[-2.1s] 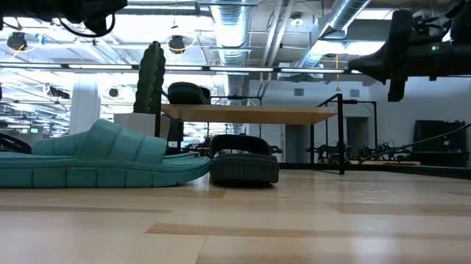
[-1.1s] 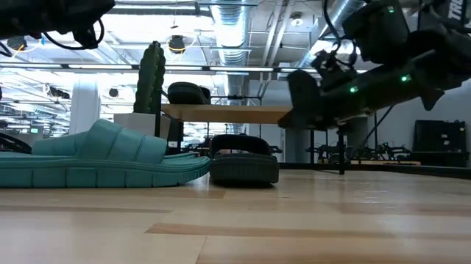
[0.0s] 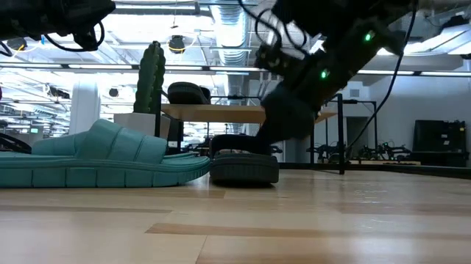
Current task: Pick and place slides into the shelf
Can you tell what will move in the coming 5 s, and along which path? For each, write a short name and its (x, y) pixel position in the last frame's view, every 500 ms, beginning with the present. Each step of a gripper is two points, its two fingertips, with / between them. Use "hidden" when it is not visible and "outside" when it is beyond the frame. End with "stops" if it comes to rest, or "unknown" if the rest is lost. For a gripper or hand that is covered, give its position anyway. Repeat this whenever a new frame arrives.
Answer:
black slide sandal: (244, 161) (244, 158) (246, 114) (245, 56) (244, 56) (240, 70) (238, 80) (242, 81) (241, 87) (237, 84) (235, 83)
robot's left gripper: (115, 7)/(115, 7) (116, 8)/(116, 8) (116, 10)/(116, 10) (117, 11)/(117, 11) (116, 11)/(116, 11) (117, 14)/(117, 14) stops
robot's right gripper: (253, 150)/(260, 141) (249, 154)/(250, 153) (260, 119)/(260, 119) (252, 37)/(252, 37) (243, 51)/(243, 51) (245, 68)/(245, 68) (247, 81)/(247, 81) (240, 86)/(240, 86) (245, 92)/(245, 92) (245, 84)/(245, 84) (247, 78)/(247, 78)

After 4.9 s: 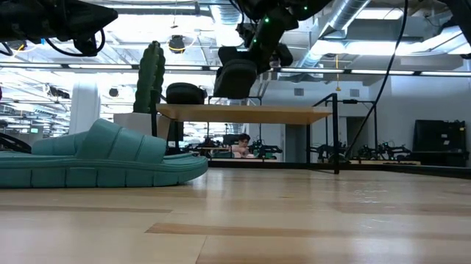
black slide sandal: (235, 79) (230, 91) (220, 93) (215, 94) (209, 94) (204, 94) stops
black slide sandal: (186, 94) (185, 94) (182, 94) (178, 94) (173, 94) (169, 94) stops
robot's left gripper: (118, 16)/(118, 16) (118, 16)/(118, 16) (118, 17)/(118, 17) (118, 17)/(118, 17) (118, 18)/(118, 18) (118, 20)/(118, 20) (118, 25)/(118, 25) (114, 6)/(114, 6) (113, 3)/(113, 3) (115, 11)/(115, 11) (110, 50)/(110, 50)
robot's right gripper: (246, 79)/(246, 79) (236, 96)/(236, 96) (227, 89)/(228, 89) (220, 95)/(227, 94) (205, 92)/(223, 90) (204, 81)/(221, 78) (231, 48)/(247, 44) (271, 10)/(275, 21) (266, 11)/(266, 29) (207, 44)/(213, 64) (204, 68)/(210, 84)

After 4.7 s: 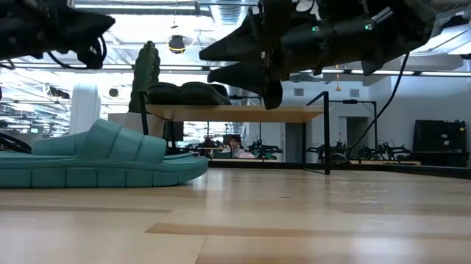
robot's left gripper: (114, 21)/(114, 21) (108, 70)/(108, 70) (107, 80)/(107, 80) (90, 53)/(90, 53) (54, 5)/(54, 5) (63, 50)/(63, 50) (44, 113)/(44, 113) (31, 140)/(31, 140) (29, 153)/(29, 153) (37, 152)/(35, 153) (34, 152)/(14, 161)
robot's right gripper: (202, 57)/(208, 74) (212, 71)/(218, 85) (265, 51)/(269, 59) (309, 53)/(315, 54) (314, 54)/(321, 56) (317, 76)/(323, 78) (327, 81)/(332, 81) stops

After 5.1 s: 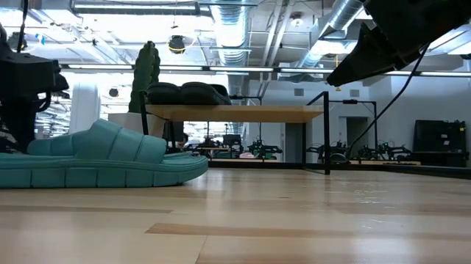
teal slide sandal: (95, 155) (88, 155) (77, 155) (73, 155) (72, 155) (75, 155) (77, 155) (78, 153) (75, 139) (77, 138) (80, 136)
robot's left gripper: (28, 154)/(6, 164) (29, 151)/(6, 162) (15, 152)/outside (12, 129)/outside (25, 138)/(1, 151) (37, 131)/(19, 147) (41, 129)/(25, 146) (40, 138)/(39, 140) (45, 107)/(45, 107) (51, 102)/(51, 102) (53, 104)/(53, 104)
robot's right gripper: (329, 83)/(333, 84) (329, 83)/(333, 84) (330, 84)/(333, 85) (330, 84)/(333, 85) (330, 84)/(333, 85) (330, 85)/(334, 86) (330, 85)/(334, 86) (329, 85)/(333, 86) (329, 84)/(333, 85) (332, 90)/(335, 91) (339, 122)/(344, 120)

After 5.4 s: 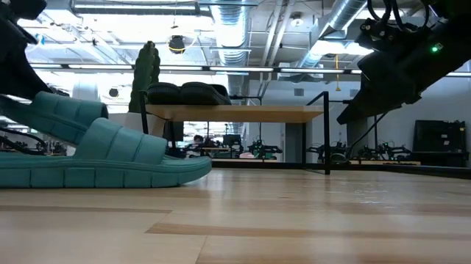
teal slide sandal: (82, 133) (102, 120) (140, 104) (135, 58) (130, 11) (98, 2) (82, 5) stops
teal slide sandal: (103, 162) (111, 163) stops
robot's left gripper: (56, 98)/(56, 98) (70, 80)/(70, 80) (120, 68)/(120, 68) (139, 11)/(139, 11) outside outside outside outside outside outside outside
robot's right gripper: (339, 122)/(344, 121) (339, 122)/(344, 121) (339, 122)/(344, 121) (325, 109)/(329, 109) (316, 78)/(321, 80) (298, 10)/(302, 17) outside outside outside outside outside

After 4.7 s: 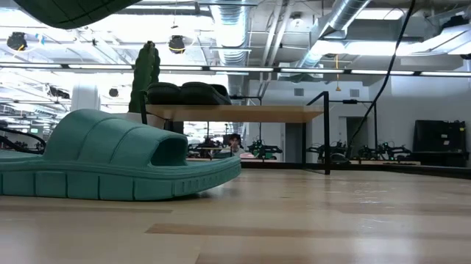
teal slide sandal: (80, 7) (79, 7) (127, 10) (146, 18) (156, 28) (195, 42) (233, 57) (263, 73) (255, 92) (248, 94) (247, 95)
robot's left gripper: outside outside outside outside/(97, 3) outside outside outside outside stops
robot's right gripper: outside outside outside outside (163, 13)/(163, 13) (215, 6)/(215, 6) (256, 18)/(256, 18) (274, 68)/(274, 68) (260, 85)/(260, 85) (252, 90)/(252, 90) (247, 94)/(248, 92)

